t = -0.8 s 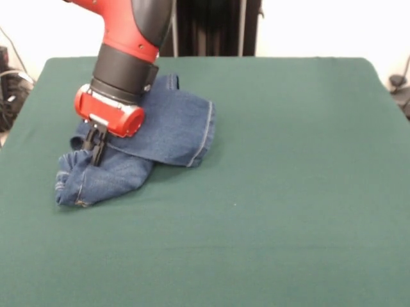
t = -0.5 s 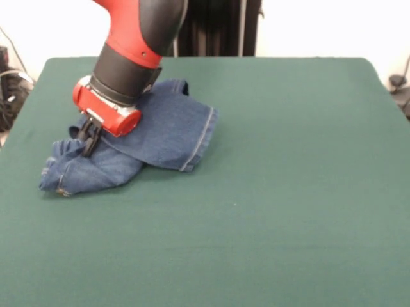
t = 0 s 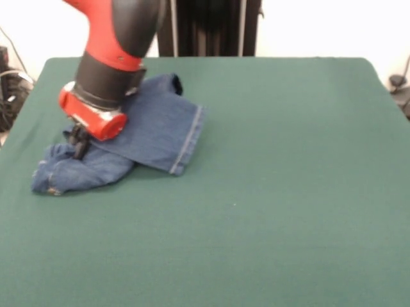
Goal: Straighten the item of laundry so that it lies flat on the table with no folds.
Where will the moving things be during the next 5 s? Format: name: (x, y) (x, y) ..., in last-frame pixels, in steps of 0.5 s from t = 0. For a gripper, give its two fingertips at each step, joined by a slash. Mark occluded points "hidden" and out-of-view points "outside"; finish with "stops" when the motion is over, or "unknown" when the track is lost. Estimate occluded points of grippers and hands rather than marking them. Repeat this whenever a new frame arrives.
blue denim jeans: (120, 138) (94, 138) (95, 139) (131, 138) (138, 110) (140, 90) (144, 75) (164, 47) (167, 38) (122, 107) (137, 138)
black two-finger gripper: (69, 148)/(78, 160) (45, 155)/(53, 166) (45, 155)/(54, 167) (90, 138)/(101, 149) (102, 82)/(113, 95) (110, 43)/(120, 57) (118, 23)/(126, 36) (132, 0)/(140, 11) outside (99, 46)/(109, 61) (110, 107)/(119, 119)

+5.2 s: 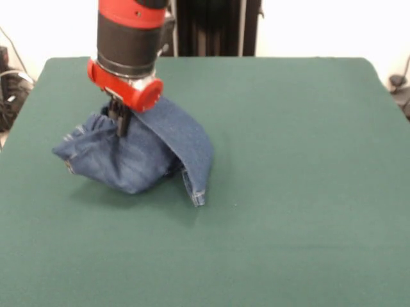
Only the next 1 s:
blue denim jeans: (141, 147) (163, 157) (192, 148)
black two-finger gripper: (113, 125)/(122, 137) (140, 139)/(151, 152) (190, 132)/(199, 146)

